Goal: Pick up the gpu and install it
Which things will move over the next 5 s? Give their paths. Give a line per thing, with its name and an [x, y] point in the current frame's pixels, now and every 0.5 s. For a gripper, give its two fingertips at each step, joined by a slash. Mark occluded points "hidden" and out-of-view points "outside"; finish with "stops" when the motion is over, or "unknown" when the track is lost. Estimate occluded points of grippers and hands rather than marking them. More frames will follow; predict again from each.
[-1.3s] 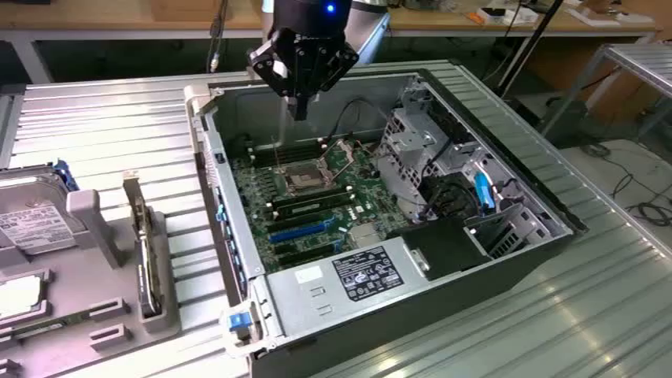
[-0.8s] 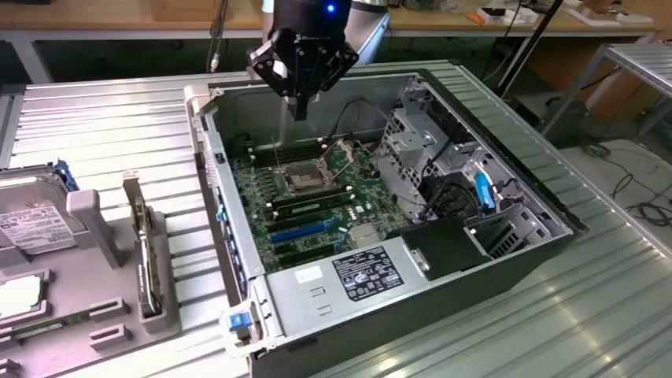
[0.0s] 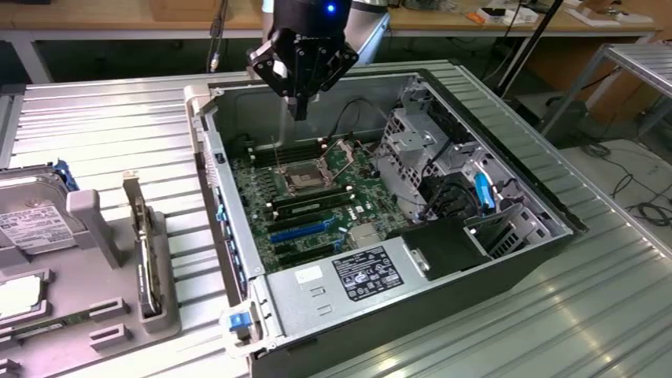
gripper: [300, 115]/[300, 115] [298, 115]/[298, 115] [294, 116]/[293, 116] [288, 117]/[288, 117] [282, 117]/[282, 117] [278, 118]/[277, 118] [272, 119]/[272, 119] [265, 120]/[265, 120] [262, 120]/[261, 120] [257, 121]/[256, 121] [249, 122]/[248, 122]

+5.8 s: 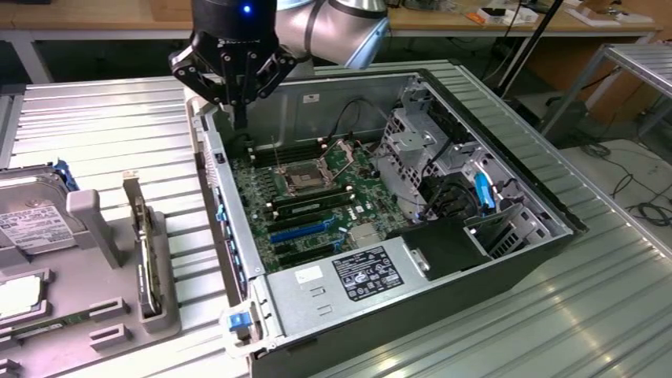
gripper: [242, 123]/[241, 123] [237, 123]/[236, 123] [228, 124]/[228, 124] [220, 125]/[220, 125] [211, 127]/[211, 127] [205, 127]/[205, 127] [194, 129]/[194, 129] [188, 129]/[187, 130] [174, 131]/[174, 131] [165, 132]/[165, 132] [156, 133]/[155, 133]

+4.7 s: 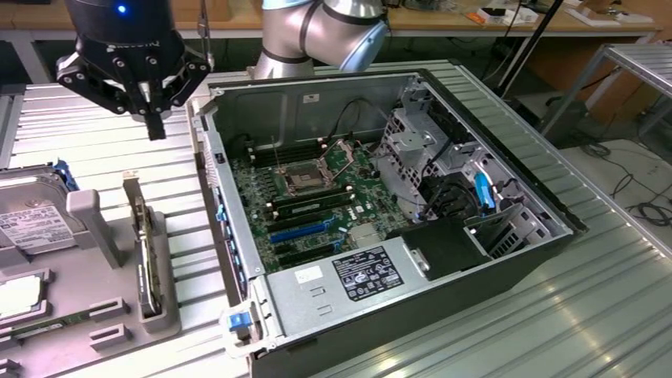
gripper: [161, 133]/[161, 133] [150, 134]/[150, 134] [140, 135]/[140, 135] [125, 137]/[124, 137] [108, 139]/[108, 139] [96, 141]/[96, 141] [82, 143]/[81, 143] [83, 142]/[82, 143] [103, 140]/[102, 140] stops

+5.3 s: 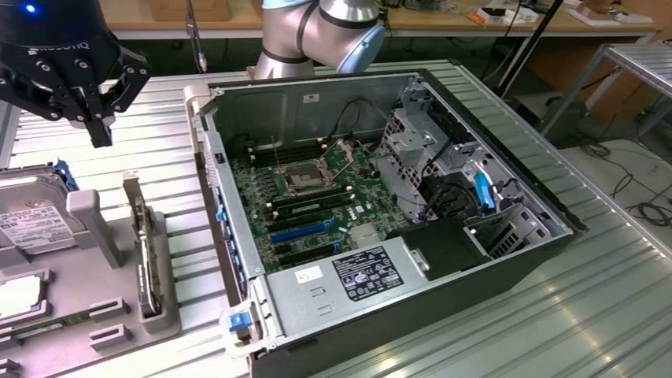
gripper: [106, 140]/[105, 140] [115, 138]/[95, 142] [123, 136]/[86, 142] [129, 134]/[79, 142] [129, 134]/[79, 142] [129, 134]/[79, 143] [129, 136]/[79, 145] [129, 138]/[79, 147] [129, 140]/[79, 149] stops

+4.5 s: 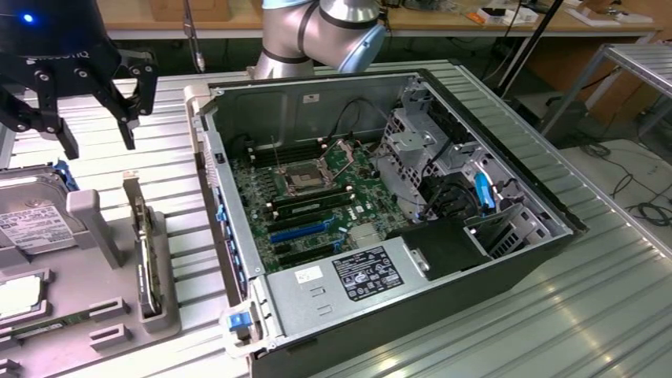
gripper: [130, 142]/[78, 151] [130, 144]/[78, 153] [130, 147]/[78, 156] [130, 150]/[78, 159] [131, 153]/[78, 162] [131, 156]/[78, 166] [131, 159]/[78, 169] [132, 163]/[78, 174] [132, 166]/[78, 177] [132, 170]/[78, 181] [133, 173]/[78, 184]

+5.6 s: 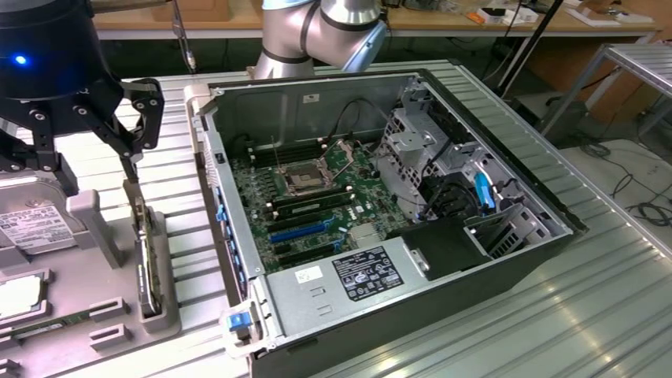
gripper: [133, 176]/[78, 187] [133, 176]/[78, 187] [134, 178]/[79, 189] [135, 181]/[81, 192] [136, 184]/[83, 196] [137, 187]/[85, 199] [139, 191]/[87, 203] [140, 194]/[89, 206] [142, 199]/[92, 211] [143, 201]/[93, 213] [144, 205]/[95, 217]

